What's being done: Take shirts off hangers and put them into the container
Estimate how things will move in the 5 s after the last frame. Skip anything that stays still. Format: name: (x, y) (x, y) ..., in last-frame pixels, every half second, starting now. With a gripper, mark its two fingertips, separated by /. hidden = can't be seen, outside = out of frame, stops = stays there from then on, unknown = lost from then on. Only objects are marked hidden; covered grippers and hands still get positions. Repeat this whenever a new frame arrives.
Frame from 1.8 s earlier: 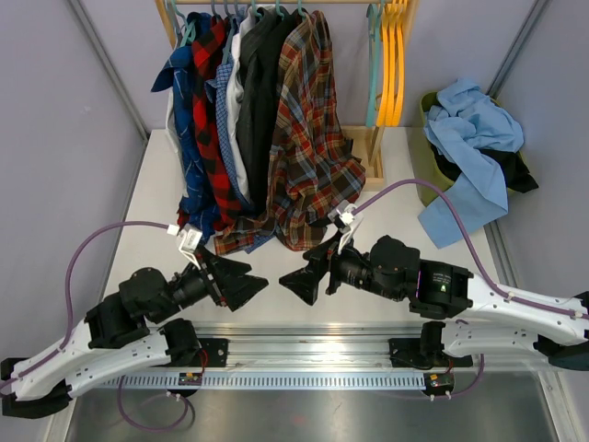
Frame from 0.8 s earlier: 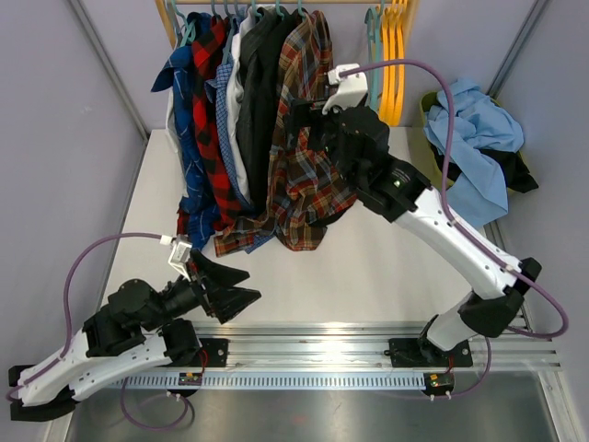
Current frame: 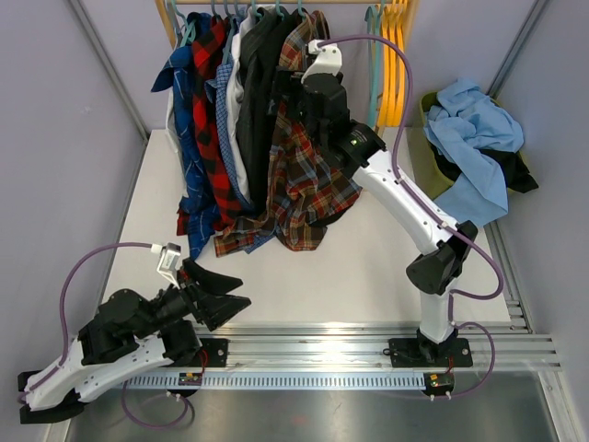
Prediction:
red and brown plaid shirt: (306, 152) (310, 156) (312, 158) (314, 158) (316, 158) (318, 155) (321, 154) (322, 171) (321, 213) (320, 242) (318, 245)
teal hanger: (301, 57) (305, 57) (310, 57) (315, 57) (321, 57) (327, 53) (335, 51) (345, 84) (338, 177) (333, 238) (333, 240)
robot's left gripper: (241, 281)/(249, 298) (243, 283)/(251, 299) (242, 285)/(252, 300) (241, 285)/(252, 300) (242, 285)/(252, 300) (241, 285)/(251, 299) (241, 285)/(251, 299) (237, 278)/(250, 291) (265, 257)/(289, 267) (303, 214)/(328, 222) (332, 206)/(355, 216)
robot's right gripper: (272, 91)/(308, 93) (296, 85)/(329, 91) (308, 79)/(333, 82) (315, 101)/(327, 101) (328, 100)/(331, 99) (343, 84)/(346, 84) (343, 66)/(346, 66) (364, 144)/(367, 144) (363, 260)/(365, 259) (359, 282)/(361, 281) (357, 283)/(359, 283)

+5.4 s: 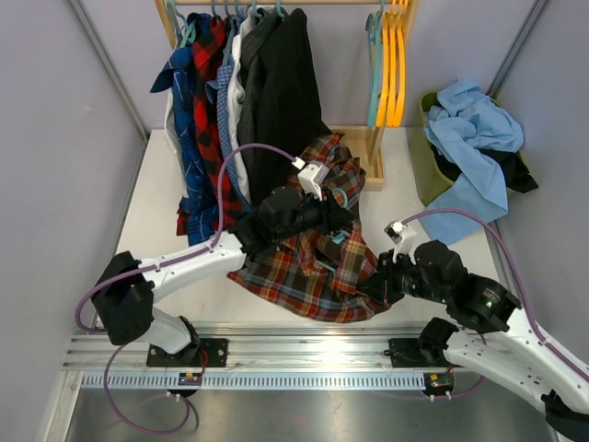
red and brown plaid shirt: (318, 247) (319, 242) (320, 238) (320, 249) (320, 260) (317, 268) (311, 273) stops
teal hanger: (333, 243) (328, 231) (322, 219) (305, 224) (288, 228) (301, 254) (336, 295) (335, 296) (332, 292) (329, 289) (327, 291)
robot's left gripper: (351, 213)/(354, 215) (346, 216)/(347, 216) (330, 182)/(331, 183) (311, 192)/(313, 193) (273, 202)/(275, 203) (238, 209)/(242, 210) (246, 213)/(248, 214) (288, 233)/(300, 237) (320, 258)/(332, 267) (307, 259)/(322, 265) (317, 260)/(327, 265)
robot's right gripper: (357, 286)/(359, 286) (359, 284)/(364, 282) (357, 280)/(367, 274) (373, 271)/(373, 271) (420, 254)/(420, 254) (406, 249)/(406, 249) (339, 273)/(339, 273) (336, 269)/(336, 269) (348, 265)/(348, 265) (357, 263)/(357, 263) (358, 264)/(358, 264)

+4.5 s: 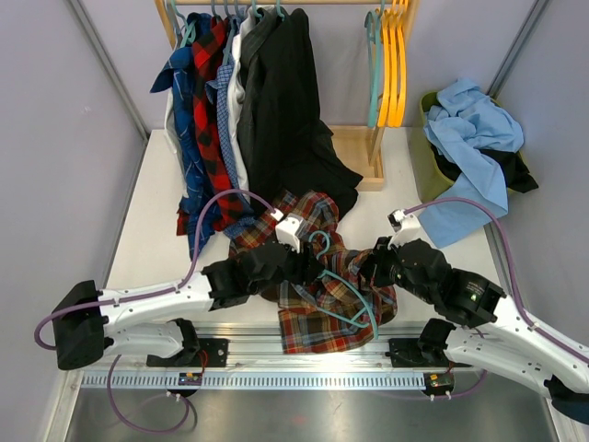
teal hanger: (329, 289) (327, 291) (321, 284) (296, 251) (253, 253) (245, 258) (257, 266) (262, 263) (267, 263) (276, 260) (289, 254)
robot's left gripper: (308, 258)/(323, 264) (312, 258)/(328, 265) (323, 259)/(323, 259) (284, 204)/(284, 204) (248, 207)/(248, 207) (237, 229)/(237, 229) (246, 234)/(246, 234) (254, 232)/(254, 232) (258, 233)/(258, 233) (260, 231)/(260, 231) (230, 217)/(262, 222)
robot's right gripper: (356, 262)/(356, 262) (357, 264)/(357, 264) (361, 264)/(361, 264) (355, 264)/(355, 264) (330, 274)/(330, 274) (320, 269)/(345, 259) (320, 284)/(337, 268) (298, 303)/(308, 291) (300, 295)/(307, 288) (302, 289)/(305, 287) (323, 283)/(325, 281)

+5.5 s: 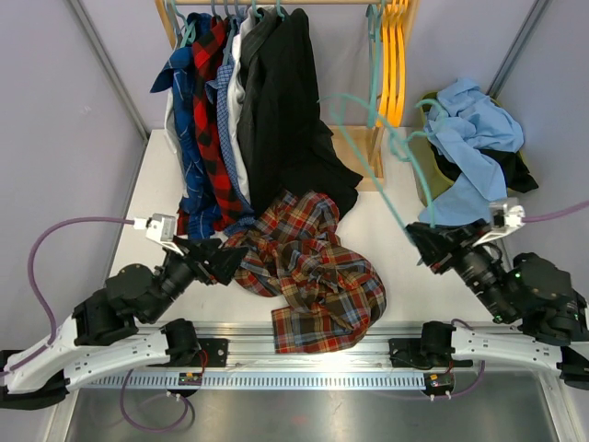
red and brown plaid shirt: (308, 274) (308, 274) (308, 274) (308, 274) (308, 274) (308, 273) (307, 273) (306, 272) (303, 267) (306, 263) (313, 260)
teal hanger: (391, 161) (375, 123) (358, 86) (350, 62) (357, 59) (361, 57) (362, 58) (362, 59) (355, 60) (350, 60) (359, 60)
robot's left gripper: (221, 239)/(246, 246) (232, 248)/(257, 255) (234, 251)/(258, 258) (232, 250)/(255, 258) (232, 251)/(255, 258) (234, 251)/(257, 258) (232, 252)/(255, 259) (231, 257)/(254, 262) (234, 262)/(256, 267) (238, 264)/(260, 268) (243, 265)/(265, 269)
robot's right gripper: (408, 223)/(411, 221) (366, 188)/(370, 187) (362, 118)/(366, 117) (357, 100)/(361, 100) (362, 85)/(366, 84) (353, 99)/(377, 99) (308, 196)/(341, 185) (297, 304)/(326, 292) (300, 305)/(325, 300) (315, 297)/(315, 297) (354, 279)/(354, 279)

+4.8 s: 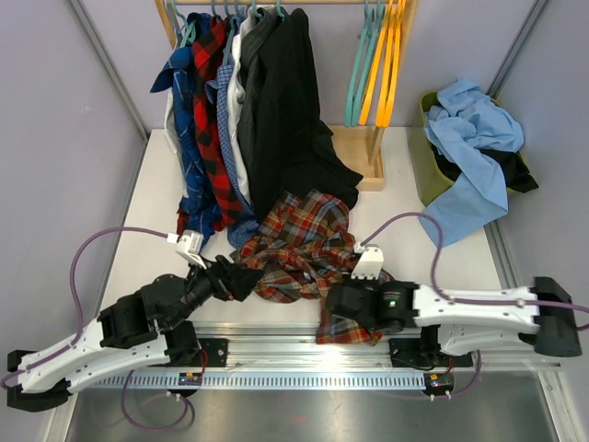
red and brown plaid shirt: (315, 263) (309, 254) (301, 252) (306, 255) (311, 258) (335, 258) (402, 244) (466, 147) (518, 72) (503, 119) (495, 138)
black shirt: (294, 127) (294, 127) (294, 127) (295, 127) (296, 130) (299, 133) (302, 138) stops
robot's left gripper: (241, 265)/(263, 269) (245, 263)/(268, 268) (236, 260)/(256, 266) (227, 262)/(246, 268) (228, 264)/(246, 269) (229, 264)/(247, 269) (233, 264)/(252, 269) (242, 264)/(263, 270) (238, 261)/(256, 268) (228, 265)/(244, 271) (233, 266)/(250, 272)
robot's right gripper: (345, 292)/(345, 292) (322, 257)/(322, 257) (267, 225)/(267, 225) (276, 263)/(304, 254) (291, 262)/(301, 261) (324, 252)/(324, 252) (415, 219)/(416, 219) (487, 141)/(488, 141) outside (530, 60)/(531, 60) (473, 138)/(474, 139)

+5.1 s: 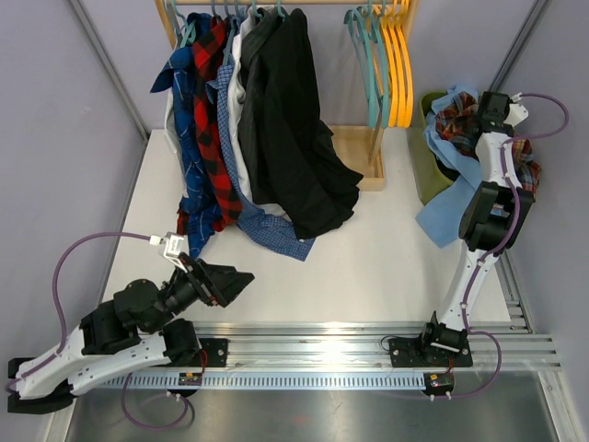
robot's left gripper: (235, 268)/(252, 274) (231, 268)/(247, 275) (227, 267)/(242, 274) (227, 266)/(243, 274) (230, 265)/(247, 273) (231, 265)/(247, 273) (239, 269)/(255, 278) (232, 270)/(244, 279) stops
robot's right gripper: (466, 139)/(472, 146) (470, 105)/(492, 130) (430, 116)/(459, 122) (369, 176)/(390, 160) (301, 150)/(329, 138) (280, 110)/(314, 107) (267, 96)/(300, 92) (273, 84)/(305, 88) (299, 83)/(320, 84) (300, 98)/(321, 95) (309, 98)/(328, 94)

